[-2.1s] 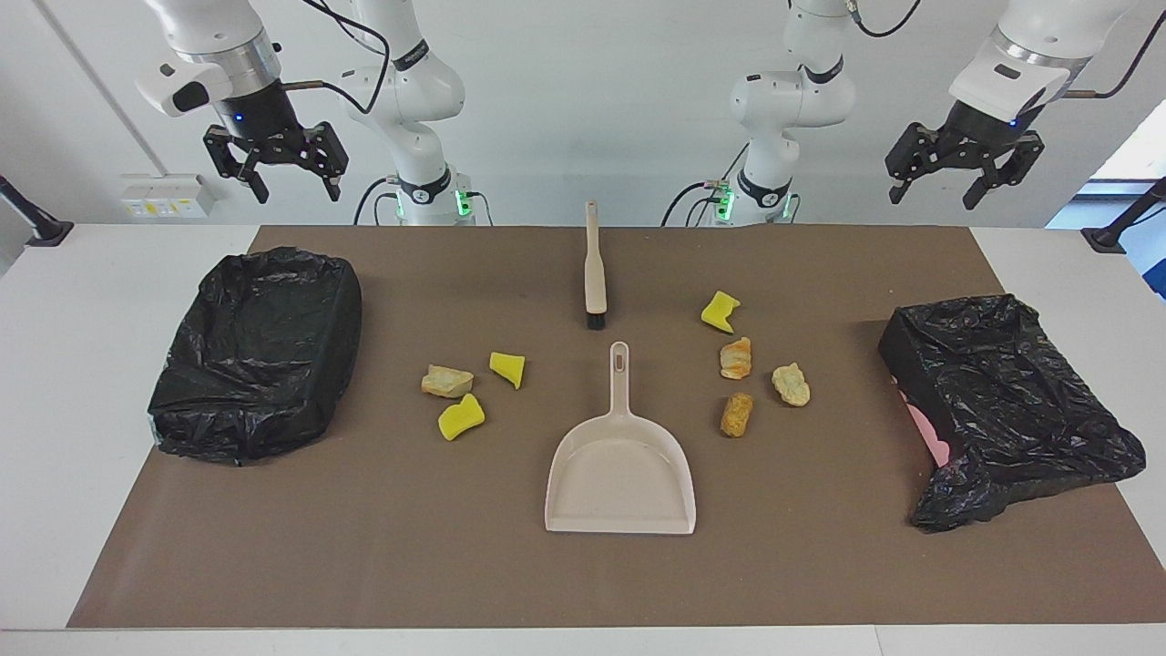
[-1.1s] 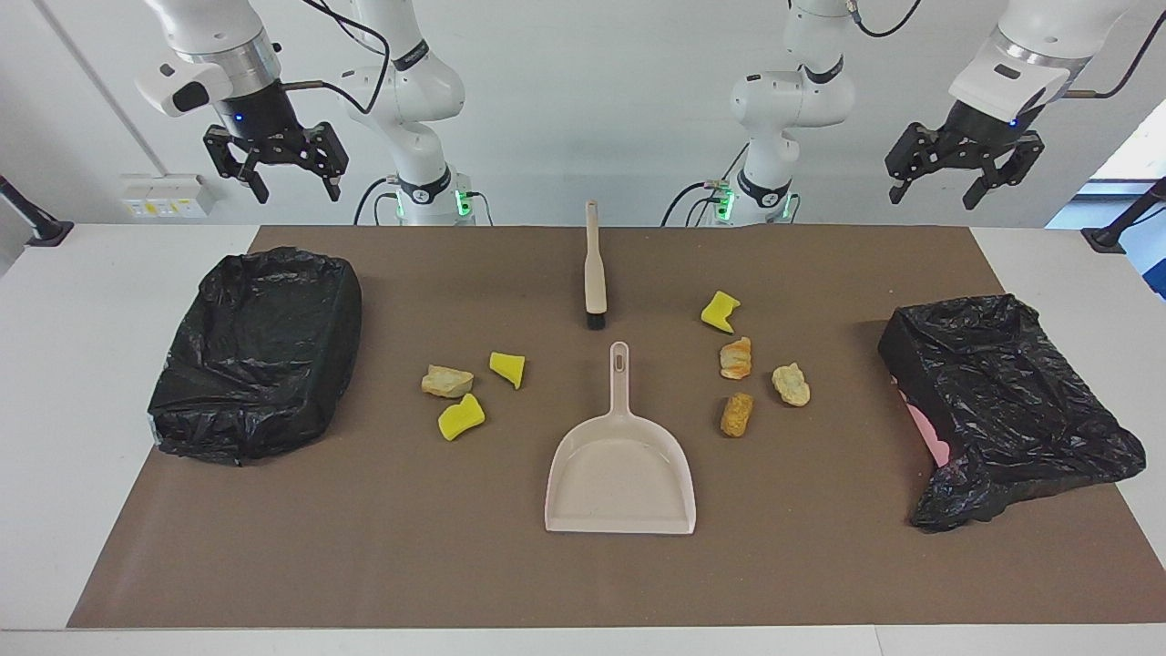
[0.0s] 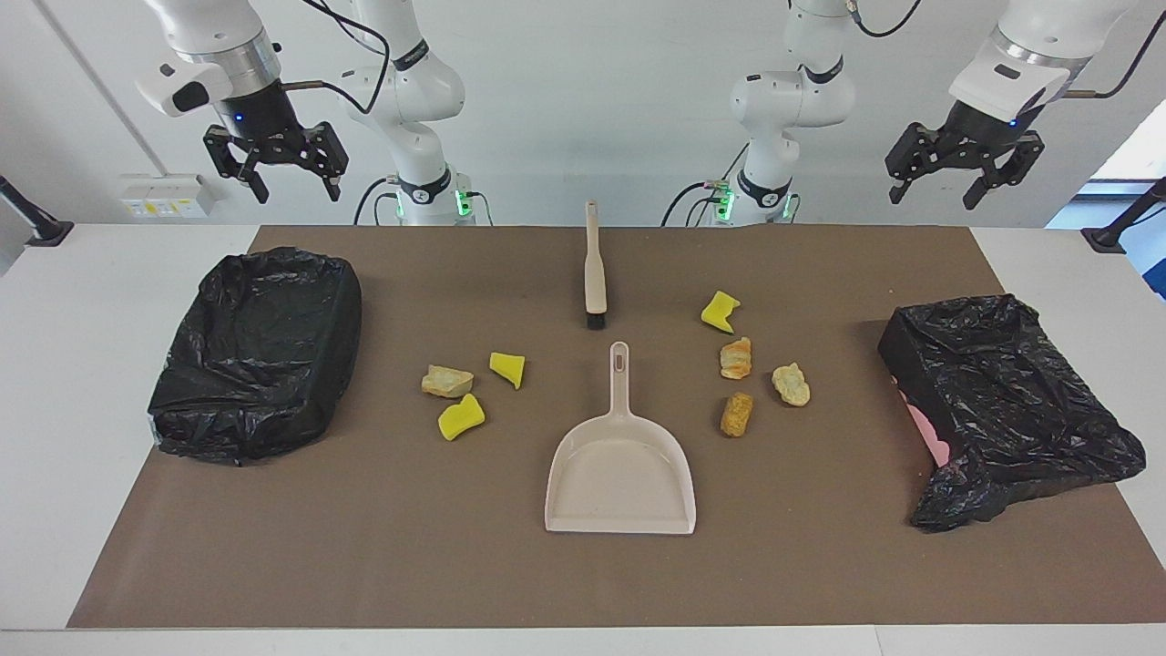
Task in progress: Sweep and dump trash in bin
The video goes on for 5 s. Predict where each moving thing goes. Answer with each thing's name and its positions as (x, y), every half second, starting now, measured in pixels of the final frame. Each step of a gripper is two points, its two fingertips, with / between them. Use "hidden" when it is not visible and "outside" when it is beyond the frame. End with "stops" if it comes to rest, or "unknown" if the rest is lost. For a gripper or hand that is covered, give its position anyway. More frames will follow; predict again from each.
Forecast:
beige hand brush: (594, 272) (594, 272) (594, 272) (594, 272) (594, 272) (594, 272) (594, 272) (594, 271) (591, 268) (620, 256) (674, 256)
robot's left gripper: (898, 199)/(967, 203) (898, 199)/(966, 203) (879, 198)/(948, 204) (753, 199)/(815, 209) (646, 217)/(699, 224) (593, 218)/(638, 224) (574, 228)/(616, 233) (570, 235)/(609, 239) (591, 237)/(602, 238) (617, 215)/(629, 215) (665, 215)/(678, 212)
robot's right gripper: (267, 199)/(334, 198) (267, 199)/(334, 198) (267, 199)/(334, 198) (266, 202)/(332, 200) (272, 222)/(338, 220) (310, 291)/(374, 289) (392, 356)/(453, 359) (472, 374)/(528, 378) (528, 387)/(584, 390) (572, 405)/(625, 404) (587, 400)/(640, 394)

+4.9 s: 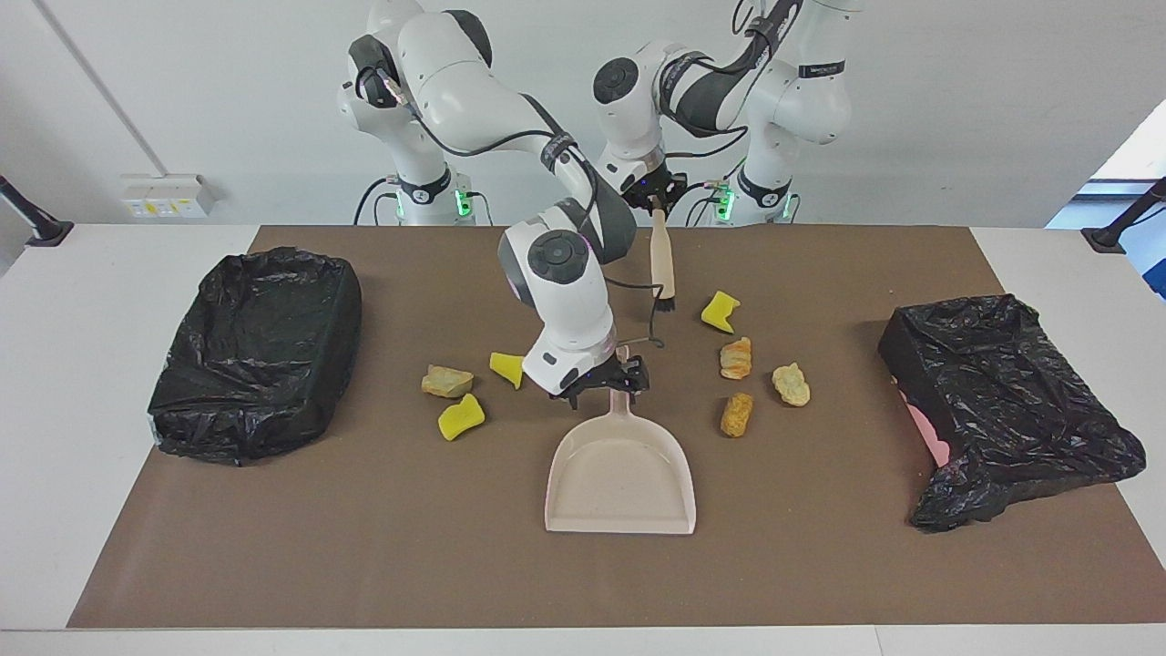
beige dustpan: (619, 461) (619, 461) (619, 461) (619, 461) (632, 461) (602, 433) (591, 376) (602, 351) (616, 348) stops
beige hand brush: (661, 253) (710, 262) (768, 282) (817, 314) (820, 337) (786, 338) (736, 321) (749, 306) (734, 278) (710, 266) (719, 294)
orange striped croissant piece: (736, 359) (736, 359) (736, 359) (736, 359) (736, 359) (735, 359) (712, 359) stops
pale round pastry piece: (791, 384) (791, 384) (791, 384) (791, 384) (791, 384) (780, 385) (743, 387) stops
robot's left gripper: (653, 214)/(665, 212) (696, 216)/(708, 214) (744, 236)/(757, 233) (783, 270)/(796, 266) (787, 296)/(799, 292) (760, 298)/(772, 294) (709, 286)/(721, 283) (723, 262)/(736, 259) (697, 242)/(707, 235) (667, 244)/(674, 235) (678, 278)/(685, 270)
robot's right gripper: (578, 405)/(631, 400) (591, 387)/(642, 378) (598, 378)/(636, 370) (599, 387)/(634, 380) (606, 386)/(623, 382) (541, 361)/(558, 351) (507, 337)/(517, 322) (529, 324)/(535, 309) (550, 329)/(555, 315) stops

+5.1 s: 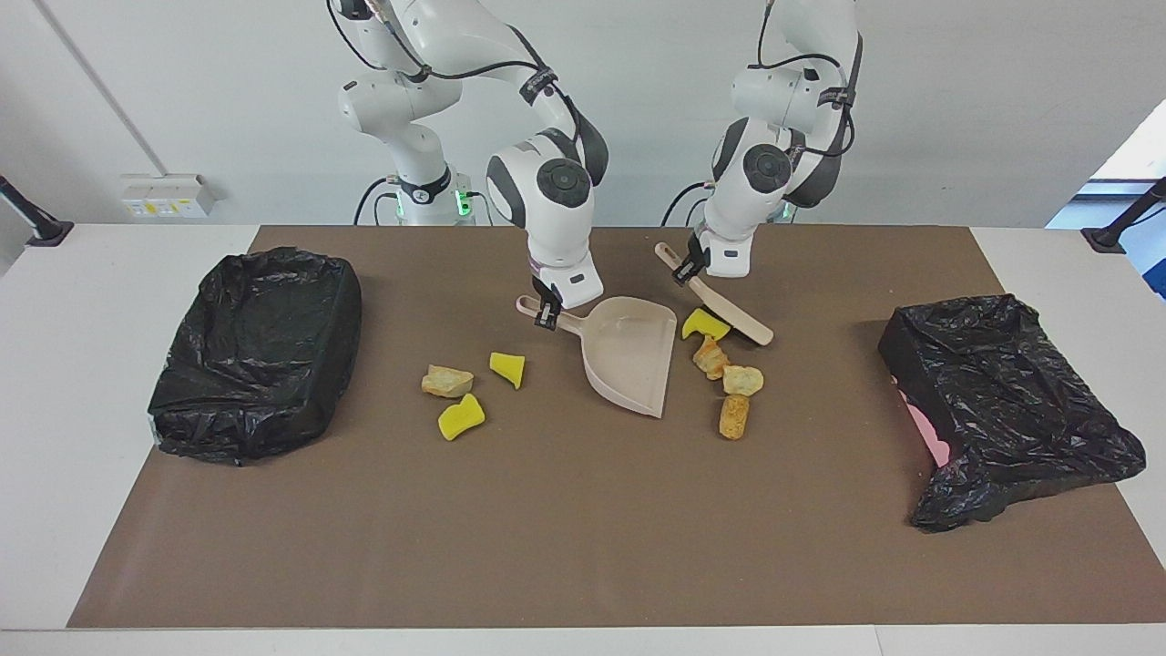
beige hand brush: (722, 301) (699, 312) (664, 313) (690, 321) (769, 358) (791, 390) (770, 392) (696, 362) (702, 350) (713, 337) (729, 316)
notched yellow sponge piece: (703, 326) (671, 331) (631, 327) (629, 326) (630, 324) (634, 324) (634, 324) (636, 324) (634, 322) (632, 319) (630, 313)
orange striped croissant piece: (711, 357) (691, 369) (641, 374) (632, 375) (632, 374) (636, 373) (636, 372) (633, 373) (617, 359) (604, 347) (610, 344)
pale round pastry piece: (743, 379) (737, 377) (732, 376) (729, 375) (729, 375) (729, 375) (729, 375) (687, 342) (684, 338) (682, 334) (681, 329)
golden brown nugget: (732, 417) (732, 417) (732, 417) (732, 417) (732, 417) (732, 417) (732, 417) (668, 384) (647, 373) (633, 362) (643, 354)
robot's left gripper: (679, 283)/(687, 276) (671, 282)/(682, 279) (646, 273)/(658, 274) (678, 273)/(691, 275) (755, 310)/(770, 311) (788, 344)/(803, 347) (773, 347)/(786, 350) (708, 318)/(720, 323) (671, 296)/(683, 302) (713, 292)/(726, 295) (723, 270)/(735, 269)

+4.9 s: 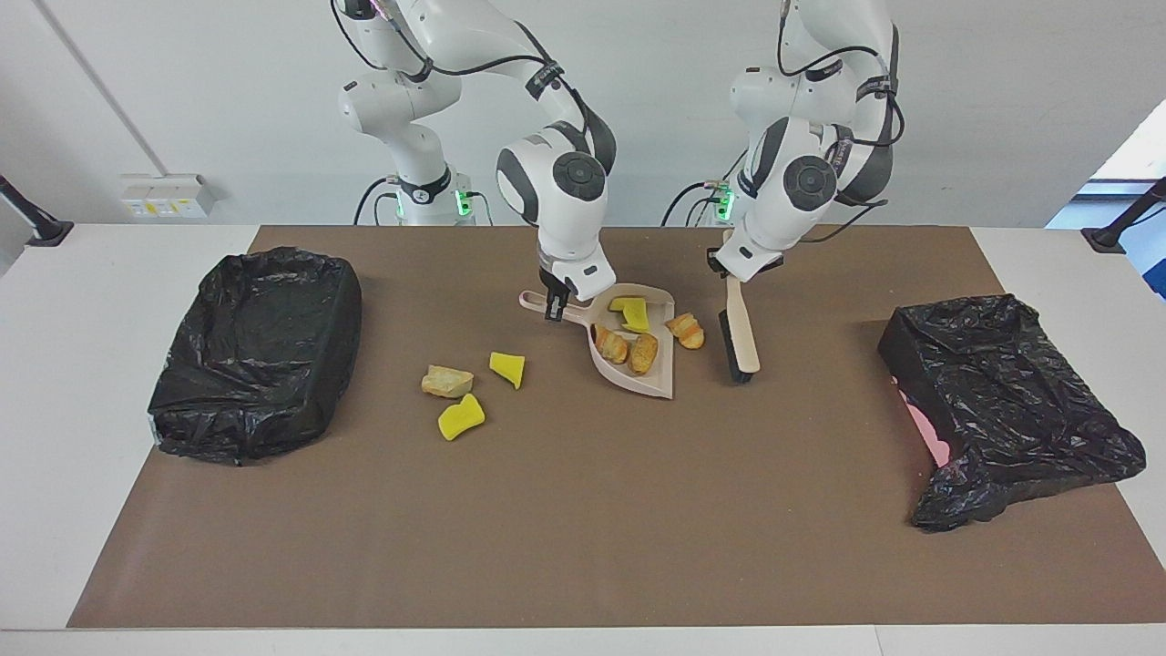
beige dustpan: (623, 335) (623, 335) (620, 337) (609, 344) (536, 331) (384, 308) (256, 293) (208, 286) (216, 286) (206, 276) (236, 278)
beige hand brush: (738, 323) (701, 297) (679, 285) (694, 286) (676, 268) (651, 251) (642, 249) stops
notched yellow sponge piece: (630, 313) (629, 313) (618, 317) (609, 322) (537, 308) (393, 284) (272, 272) (232, 267) (291, 281) (288, 284) hidden
orange striped croissant piece: (610, 344) (610, 344) (607, 346) (595, 351) (515, 338) (361, 312) (235, 293) (202, 289) (276, 311) (282, 323) (282, 323)
pale round pastry piece: (685, 330) (670, 325) (646, 321) (636, 327) (569, 316) (428, 294) (305, 284) (265, 278) (320, 297) stops
golden brown nugget: (643, 354) (643, 354) (640, 357) (628, 362) (552, 353) (390, 330) (258, 316) (233, 313) (303, 341) stops
robot's left gripper: (723, 276)/(736, 276) (692, 253)/(704, 252) (658, 243)/(671, 244) (682, 245)/(695, 244) (666, 230)/(678, 229) (632, 214)/(644, 212) (628, 219)/(639, 217) (620, 222)/(643, 220) (630, 247)/(678, 248) (727, 230)/(787, 235) (830, 180)/(898, 186)
robot's right gripper: (554, 321)/(557, 307) (553, 322)/(556, 308) (553, 322)/(556, 308) (549, 324)/(552, 310) (473, 310)/(480, 295) (289, 266)/(302, 252) (161, 240)/(178, 227) (102, 236)/(117, 222) (121, 247)/(131, 231) (93, 225)/(103, 209) (101, 190)/(118, 177)

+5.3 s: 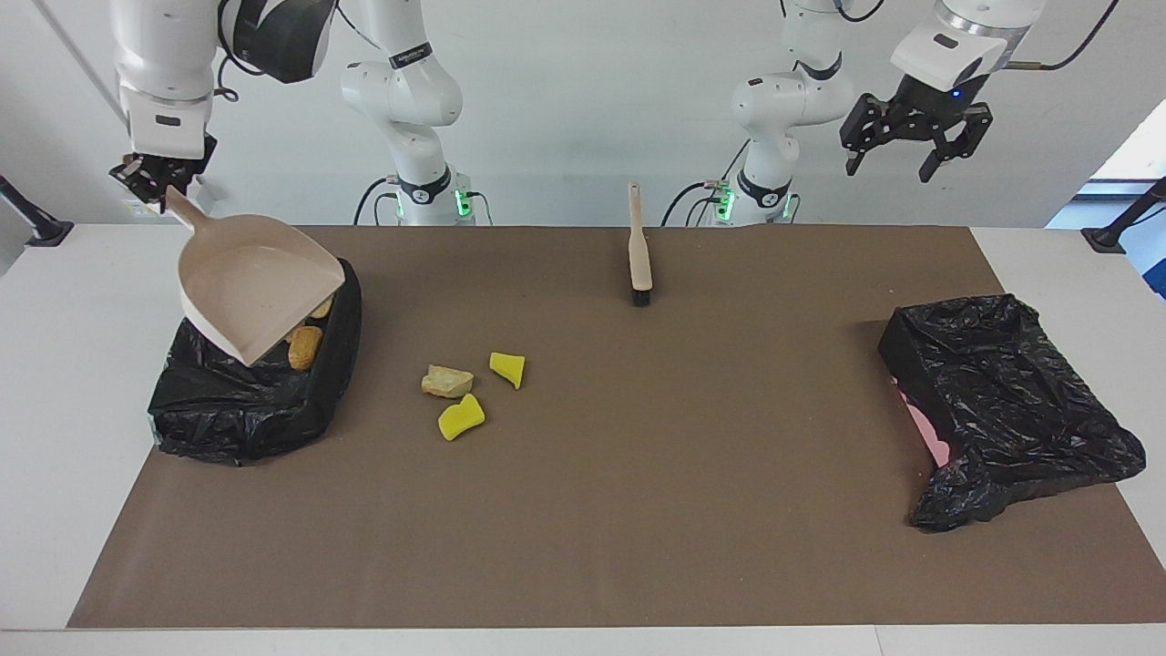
beige dustpan: (251, 279) (367, 318) (484, 370) (591, 413) (652, 428) (668, 442) stops
robot's left gripper: (857, 171)/(925, 176) (877, 165)/(946, 170) (877, 164)/(946, 170) (877, 164)/(946, 170) (877, 164)/(946, 170) (877, 164)/(946, 170) (877, 164)/(946, 170) (877, 164)/(946, 170) (878, 162)/(947, 168) (850, 200)/(917, 209) (776, 278)/(837, 287)
robot's right gripper: (162, 210)/(181, 200) (317, 234)/(339, 229) (448, 280)/(469, 278) (587, 335)/(606, 335) (638, 341)/(656, 339) (648, 366)/(666, 364) (629, 354)/(671, 350) (620, 263)/(671, 255) (612, 213)/(657, 204) stops

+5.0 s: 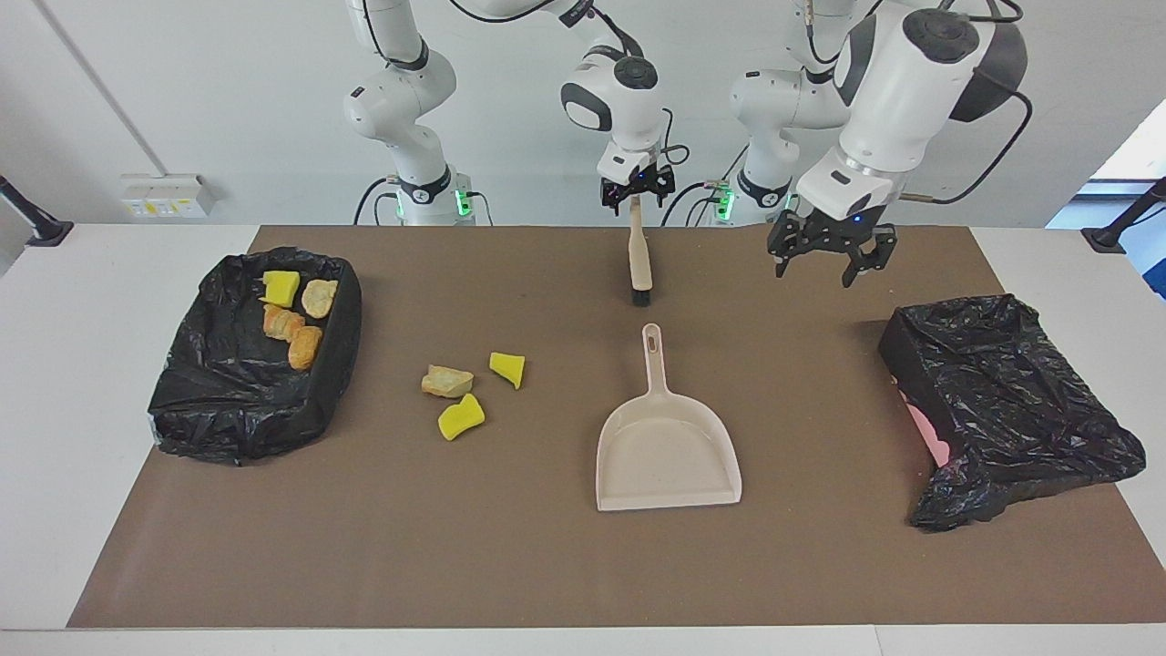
beige dustpan: (667, 441) (667, 441) (667, 441) (667, 441) (667, 441) (660, 446) (655, 409) (642, 376) (630, 353) stops
beige hand brush: (639, 251) (639, 251) (641, 254) (643, 257) (605, 260) (494, 288) (415, 343) (439, 363) (506, 364) (539, 356) (590, 332)
tan bread chunk: (446, 381) (446, 381) (446, 381) (446, 381) (446, 381) (446, 381) (446, 381) (482, 374) (534, 364) (569, 360) (634, 337)
small yellow sponge wedge: (508, 368) (508, 368) (508, 368) (508, 368) (508, 368) (508, 368) (508, 368) (531, 367) (565, 364) (601, 359) (652, 364)
yellow sponge chunk: (461, 417) (461, 417) (461, 417) (461, 417) (461, 417) (461, 417) (461, 417) (491, 410) (536, 399) (570, 397) (627, 375)
robot's left gripper: (784, 272)/(846, 281) (674, 324)/(728, 331) (642, 361)/(692, 366) (632, 366)/(682, 369) (631, 366)/(673, 369) (646, 371)/(663, 372) (685, 331)/(702, 337) (703, 318)/(715, 330) (691, 306)/(699, 319) stops
robot's right gripper: (619, 213)/(658, 205) (624, 215)/(656, 209) (631, 216)/(648, 213) (629, 222)/(641, 220) (594, 226)/(606, 226) (490, 241)/(504, 243) (394, 300)/(409, 302) (415, 322)/(429, 321) (492, 319)/(505, 317) (522, 314)/(534, 311) (577, 284)/(590, 280)

